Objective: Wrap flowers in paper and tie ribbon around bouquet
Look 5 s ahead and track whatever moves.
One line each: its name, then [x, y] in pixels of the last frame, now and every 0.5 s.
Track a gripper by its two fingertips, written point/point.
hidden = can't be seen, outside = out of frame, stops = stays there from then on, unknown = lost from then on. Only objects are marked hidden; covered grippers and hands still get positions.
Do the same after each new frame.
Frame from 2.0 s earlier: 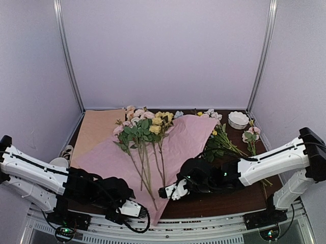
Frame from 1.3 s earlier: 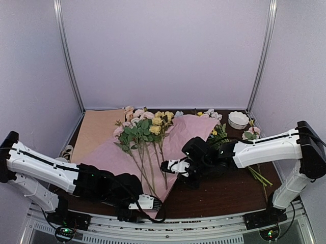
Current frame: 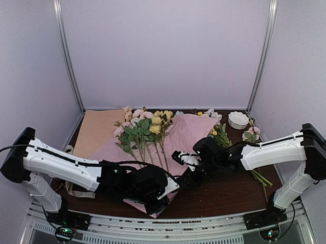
robot's left gripper: [168, 201]/[168, 201] [172, 199]/[172, 199] [168, 198]/[168, 198] [164, 198]/[164, 198] [161, 194]/[161, 194] [159, 181]/[159, 181] [160, 181]/[160, 181] [162, 180]/[162, 180] [162, 180]/[162, 181] [129, 162]/[135, 170] [131, 175]/[134, 178]
robot's right gripper: [178, 182]/[181, 178] [175, 151]/[179, 148] [136, 180]/[138, 178] [147, 178]/[148, 176] [155, 172]/[157, 170] [173, 168]/[173, 160] [178, 187]/[173, 174] [180, 197]/[176, 182] [172, 189]/[172, 189] [175, 192]/[175, 192] [175, 194]/[175, 193]

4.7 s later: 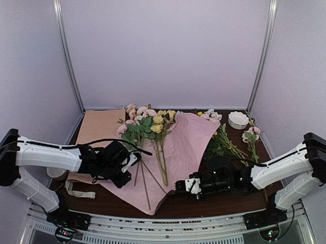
pink roses with leafy stems: [137, 132] [138, 132] [142, 131] [142, 132] [140, 131] [140, 131] [138, 129] [138, 128] [139, 128] stops
robot's left gripper: [126, 175]/[130, 179] [143, 170]/[146, 174] [152, 164]/[155, 168] [142, 161]/[147, 171] [168, 179]/[171, 195] [165, 173]/[169, 192] [151, 157]/[158, 174] [145, 142]/[152, 153] [128, 146]/[134, 151] [139, 140]/[144, 145] [134, 137]/[141, 148]
robot's right gripper: [175, 193]/[175, 193] [175, 194]/[175, 194] [175, 194]/[175, 194] [178, 195]/[178, 194] [180, 196]/[180, 196] [179, 196]/[179, 196] [180, 196]/[180, 196] [180, 197]/[180, 196] [179, 198]/[179, 198] [177, 200]/[177, 200] [175, 199]/[175, 199]

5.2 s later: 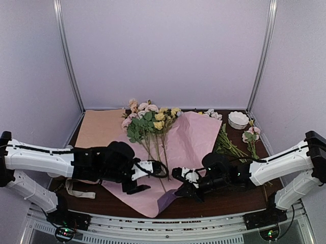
robot's left gripper: [146, 170]/[149, 187] [141, 188]/[145, 207] [145, 193]/[149, 213] [148, 195]/[151, 208] [141, 197]/[141, 197] [135, 192]/[135, 192] [131, 186]/[131, 186] [131, 190]/[131, 190] [131, 190]/[131, 191] [130, 192]/[130, 192] [124, 188]/[129, 194]
robot's right gripper: [175, 193]/[175, 193] [179, 177]/[179, 177] [178, 174]/[178, 174] [178, 174]/[178, 174] [180, 178]/[182, 175] [180, 165]/[182, 164] [189, 182]/[190, 182] [194, 181]/[195, 179] [176, 185]/[180, 181] [179, 188]/[179, 188] [182, 185]/[182, 185]

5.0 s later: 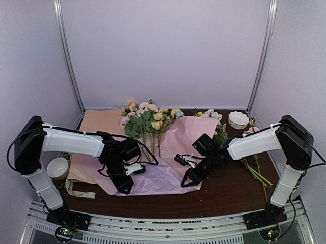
robot's left gripper: [123, 186]/[128, 193] [94, 166]/[104, 167] [90, 181]/[100, 178] [101, 182]/[109, 178] [104, 180]/[111, 176] [109, 174]/[115, 170] [116, 165]/[116, 165] [105, 174]/[114, 176] [136, 170]/[148, 180] [137, 185]/[146, 191] [139, 190]/[139, 190]
robot's right gripper: [182, 185]/[182, 185] [182, 185]/[183, 185] [182, 185]/[182, 185] [182, 183]/[182, 183] [182, 183]/[182, 183] [182, 183]/[182, 183] [181, 179]/[181, 179] [182, 175]/[182, 175] [182, 175]/[182, 175] [184, 175]/[184, 175] [185, 176]/[185, 176]

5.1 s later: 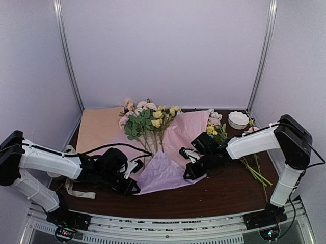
robot's left gripper: [139, 191]/[139, 191] [140, 192]/[140, 192] [140, 192]/[140, 192] [135, 192]/[136, 193] [114, 185]/[125, 188] [99, 184]/[112, 185] [75, 162]/[90, 158] [78, 160]/[88, 157] [80, 157]/[89, 155] [80, 155]/[86, 154] [81, 157]/[85, 157]
robot's right gripper: [185, 177]/[185, 177] [188, 179]/[189, 179] [170, 164]/[172, 162] [162, 187]/[162, 187] [163, 186]/[163, 186] [154, 183]/[154, 183] stops

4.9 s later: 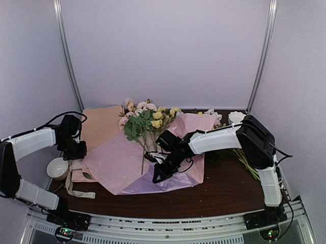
robot's left gripper: [81, 157]/[84, 157] [80, 156]/[85, 156] [82, 156]/[88, 157] [82, 158]/[93, 160] [82, 160]/[95, 161] [90, 164]/[100, 164] [91, 157]/[102, 155] [120, 179]/[131, 181] [133, 189]/[140, 190] [125, 197]/[131, 200] [108, 202]/[115, 204]

